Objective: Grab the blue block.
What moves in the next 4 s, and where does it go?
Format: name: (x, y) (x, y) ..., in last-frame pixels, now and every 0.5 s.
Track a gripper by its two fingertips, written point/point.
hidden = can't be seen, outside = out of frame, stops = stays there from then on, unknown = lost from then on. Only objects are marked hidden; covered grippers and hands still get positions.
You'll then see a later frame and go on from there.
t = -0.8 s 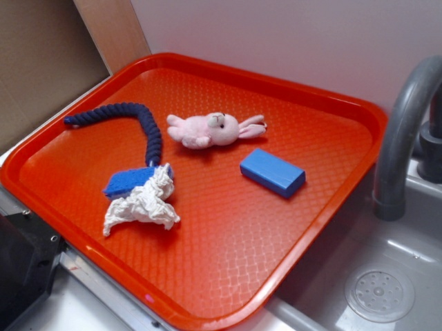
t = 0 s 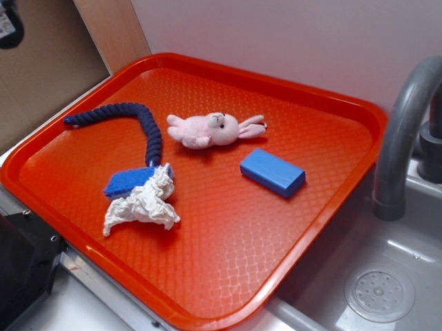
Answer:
blue block: (273, 172) (273, 172) (273, 172) (273, 172) (273, 172) (276, 172) (271, 171) (207, 120) (108, 35)
robot's right gripper: (13, 9)/(21, 29) (114, 13)/(93, 44) (210, 46)/(169, 83) (256, 100)/(214, 135) (283, 142)/(245, 177) (299, 159)/(261, 193) (296, 164)/(268, 191) (233, 99)/(218, 129) (120, 2)/(128, 30)

